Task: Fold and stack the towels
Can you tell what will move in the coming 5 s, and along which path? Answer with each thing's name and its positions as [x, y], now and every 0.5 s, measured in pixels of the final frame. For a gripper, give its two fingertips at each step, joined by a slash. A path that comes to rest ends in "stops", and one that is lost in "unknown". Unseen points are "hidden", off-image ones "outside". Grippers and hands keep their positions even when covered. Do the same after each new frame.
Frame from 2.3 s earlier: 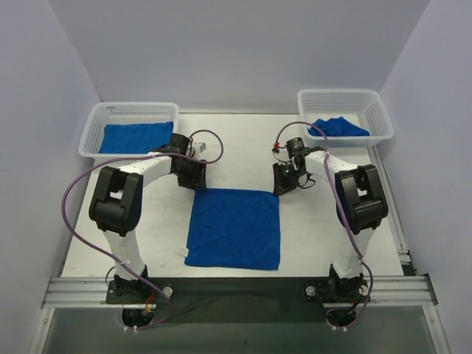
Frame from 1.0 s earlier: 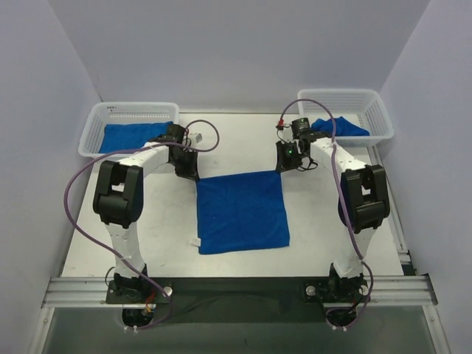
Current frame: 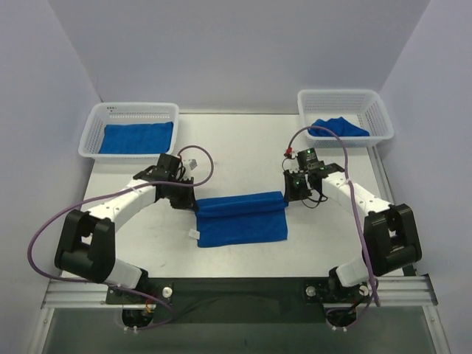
blue towel with white tag: [241, 220] [241, 221] [241, 222] [240, 224] [240, 226] [240, 227] [241, 228] [241, 229] [242, 229] [245, 229] [247, 228]
robot's left gripper: [197, 209]/[197, 209] [195, 221]/[195, 221] [194, 213]/[194, 213] [193, 225]/[193, 225] [193, 231]/[193, 231] [195, 220]/[195, 220] [193, 241]/[194, 241] [185, 241]/[202, 237] [206, 239]/[212, 239] [198, 262]/[205, 262] [202, 222]/[212, 220]
robot's right gripper: [285, 200]/[285, 200] [284, 208]/[284, 208] [286, 206]/[286, 206] [284, 214]/[284, 214] [284, 223]/[284, 223] [285, 213]/[286, 213] [285, 218]/[285, 218] [279, 226]/[291, 224] [275, 227]/[281, 226] [281, 237]/[286, 237] [276, 202]/[283, 202]

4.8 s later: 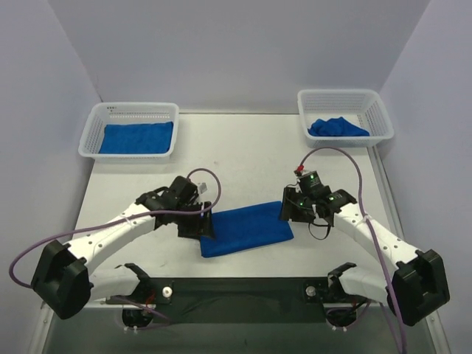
blue towel with white tag: [246, 229] [247, 227] [248, 224] [249, 222] [249, 222] [249, 222] [249, 222] [247, 223] [243, 223] [239, 221] [235, 221]
robot's left gripper: [198, 237]/[215, 236] [201, 219]/[206, 219] [208, 210]/[213, 209] [176, 181]/[198, 175] [147, 212]/[171, 203] [189, 221]/[207, 217] [211, 236]/[216, 235] [206, 239]/[216, 235] [207, 204]/[215, 200] [204, 209]/[208, 206] [181, 193]/[202, 186]
robot's right gripper: [279, 219]/[289, 219] [274, 200]/[277, 200] [283, 191]/[286, 192] [245, 189]/[264, 181] [203, 244]/[214, 228] [255, 216]/[270, 212] [274, 223]/[283, 226] [281, 217]/[290, 221] [267, 189]/[275, 193] [269, 194]/[275, 198] [255, 183]/[268, 182]

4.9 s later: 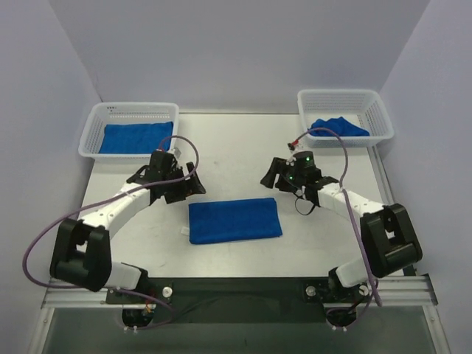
blue towel with white tag: [235, 221] [235, 221] [235, 221] [235, 221] [240, 220] [263, 218] [258, 218] [256, 218] [255, 218] [253, 218] [239, 211]
robot's left gripper: [185, 198]/[205, 190] [147, 210]/[169, 200] [146, 223]/[168, 211] [146, 224]/[167, 212] [148, 225]/[169, 213] [179, 225]/[199, 215] [202, 222]/[219, 209] [212, 220]/[227, 206] [215, 220]/[223, 211] [215, 220]/[217, 218] [208, 197]/[210, 196]
robot's right gripper: [262, 184]/[274, 185] [195, 221]/[209, 209] [190, 243]/[199, 228] [185, 244]/[192, 233] [197, 236]/[198, 235] [220, 225]/[220, 224] [218, 227]/[218, 226] [216, 223]/[217, 223] [217, 223]/[217, 223] [214, 228]/[222, 222] [246, 217]/[264, 206]

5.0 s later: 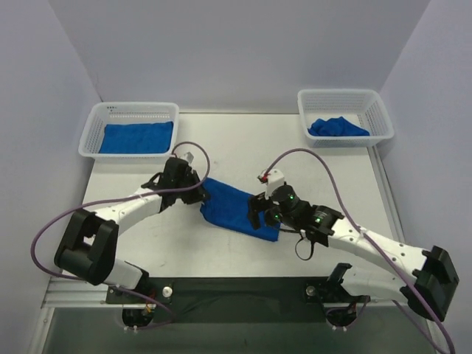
blue towel with white tag: [238, 210] [219, 173] [194, 153] [170, 134] [155, 125] [151, 125] [147, 126] [141, 129] [139, 130] stops
robot's left gripper: [208, 197]/[210, 196] [198, 155]/[200, 155] [154, 123]/[156, 122] [136, 110]/[137, 108] [125, 116]/[127, 115] [119, 122]/[121, 121] [116, 123]/[118, 121] [116, 122]/[118, 121] [115, 124]/[117, 123] [112, 121]/[114, 119] [110, 117]/[112, 116]
robot's right gripper: [247, 217]/[264, 206] [277, 221]/[297, 211] [275, 207]/[296, 197] [266, 190]/[286, 180] [261, 186]/[280, 175] [259, 184]/[277, 174] [258, 184]/[276, 174] [257, 183]/[276, 172] stops

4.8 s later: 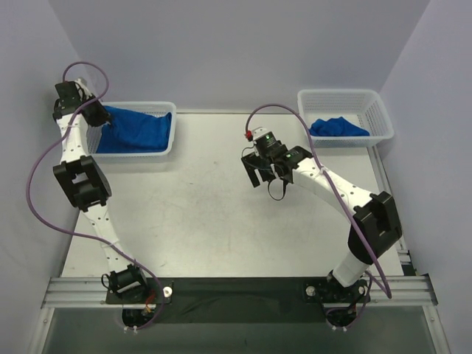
blue towel with white tag: [137, 128] [136, 128] [134, 129] [133, 130] [132, 131] [132, 132] [132, 133] [134, 133] [138, 132] [143, 131] [148, 129]
folded blue towel: [134, 138] [134, 138] [134, 138] [134, 138] [134, 138] [134, 138] [134, 138] [136, 137] [140, 136] [146, 136] [150, 136]
white plastic basket: [128, 131] [128, 131] [128, 131] [128, 131] [128, 131] [128, 131] [128, 131] [130, 130] [134, 129] [141, 129] [145, 129]
robot's left gripper: [111, 118]/[113, 116] [108, 117]/[110, 115] [105, 120]/[107, 118] [101, 120]/[103, 118] [97, 127]/[112, 119] [129, 107]/[144, 103] [148, 131]/[161, 127] [157, 135]/[169, 132] [161, 135]/[171, 133] [170, 133]/[171, 133] [174, 130]/[175, 130]

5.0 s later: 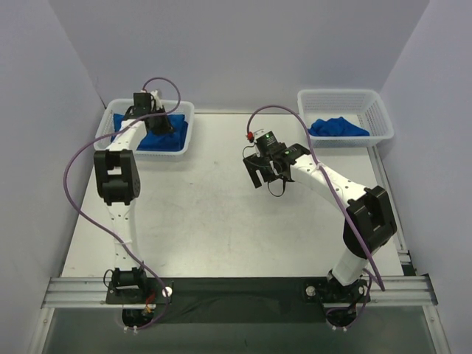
crumpled blue towel: [338, 128] [338, 128] [338, 128] [338, 128] [338, 128] [338, 128] [338, 128] [338, 128] [338, 128] [337, 128] [337, 118]
robot's left gripper: [174, 130]/[175, 129] [173, 136]/[179, 133] [161, 132]/[177, 124] [116, 135]/[133, 124] [123, 133]/[143, 125] [117, 133]/[137, 125] [109, 138]/[130, 130] [103, 112]/[128, 102] [113, 163]/[141, 156] [131, 182]/[157, 177] [135, 183]/[160, 178]
robot's right gripper: [257, 182]/[275, 172] [257, 182]/[275, 172] [257, 183]/[275, 173] [258, 186]/[275, 177] [259, 188]/[276, 178] [261, 188]/[278, 179] [266, 192]/[284, 182] [300, 163]/[327, 161] [341, 134]/[366, 145] [329, 112]/[347, 120] [332, 107]/[332, 107]

